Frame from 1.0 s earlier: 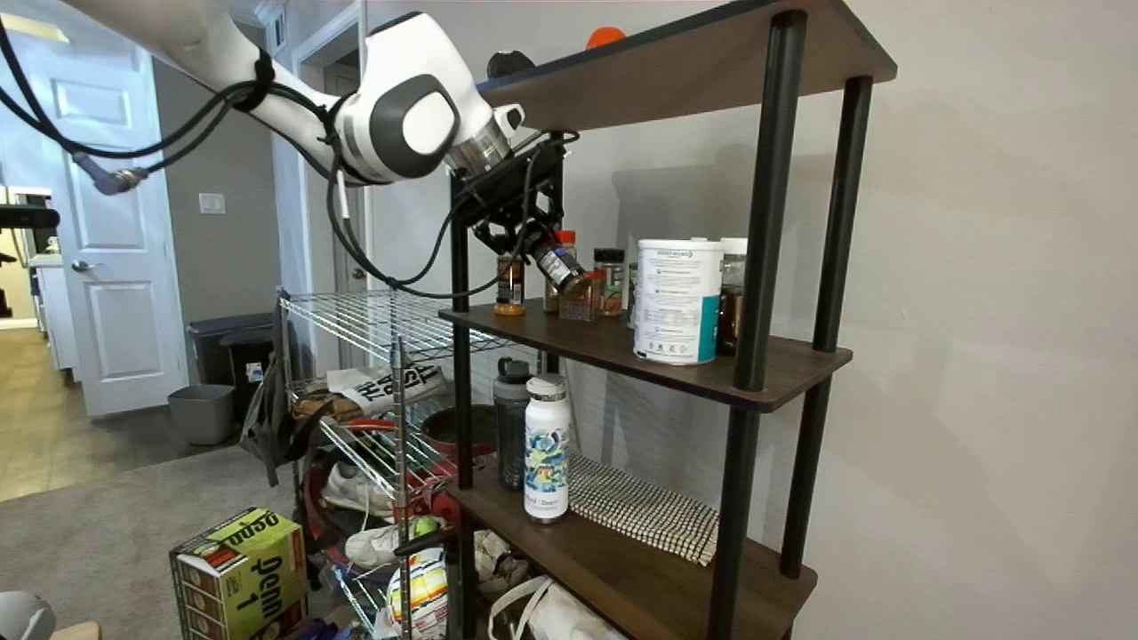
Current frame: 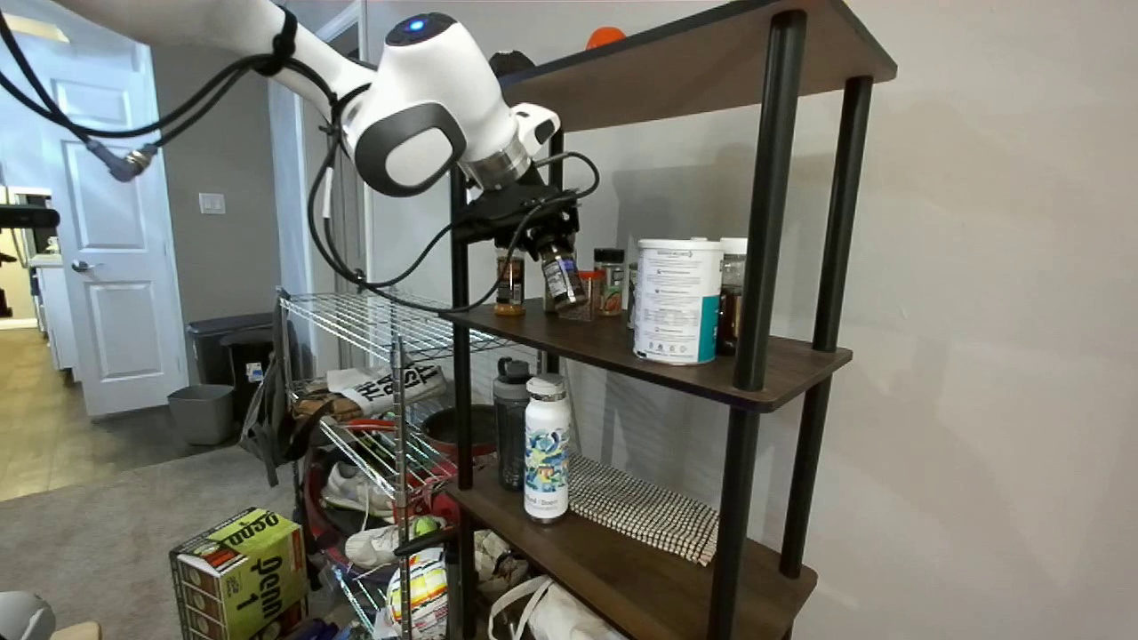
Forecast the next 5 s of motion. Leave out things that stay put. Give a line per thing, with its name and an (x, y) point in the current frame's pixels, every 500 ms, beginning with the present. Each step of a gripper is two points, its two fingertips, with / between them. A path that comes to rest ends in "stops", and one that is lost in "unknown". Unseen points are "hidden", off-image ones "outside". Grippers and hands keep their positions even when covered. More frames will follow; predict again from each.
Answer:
gripper: (569, 250)/(539, 257) (574, 247)/(543, 251) (568, 250)/(537, 250) (559, 259)/(527, 256) (564, 266)/(532, 261) (574, 265)/(531, 259) (589, 257)/(535, 256) (592, 257)/(540, 275) stops

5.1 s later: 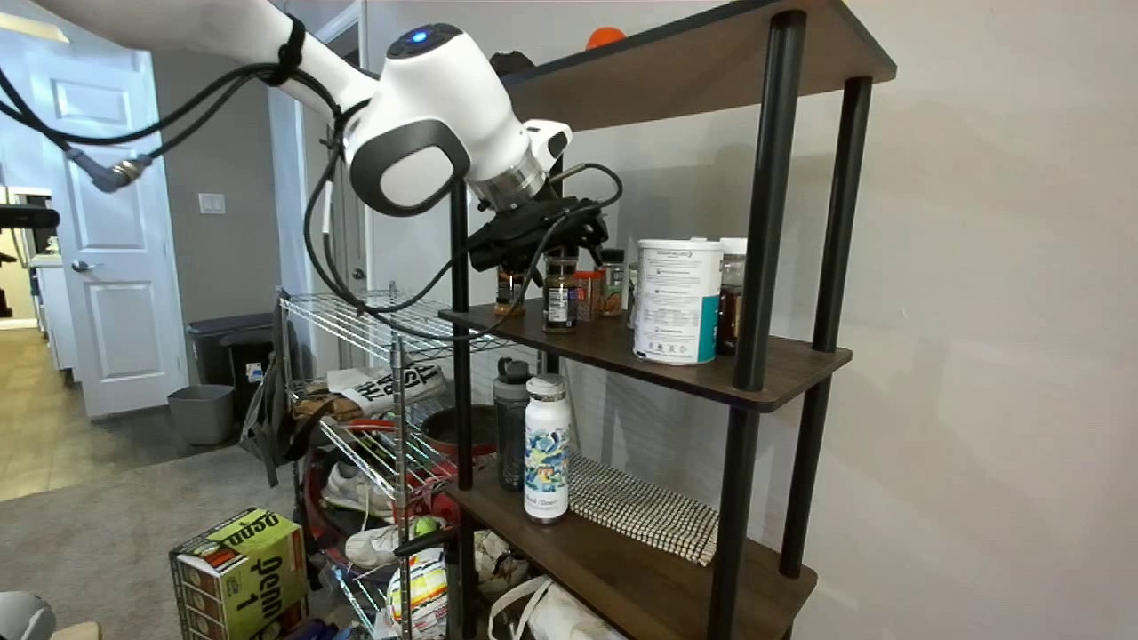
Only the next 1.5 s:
gripper: (596, 263)/(543, 282) (576, 259)/(518, 277) (565, 246)/(503, 268) (567, 244)/(504, 267)

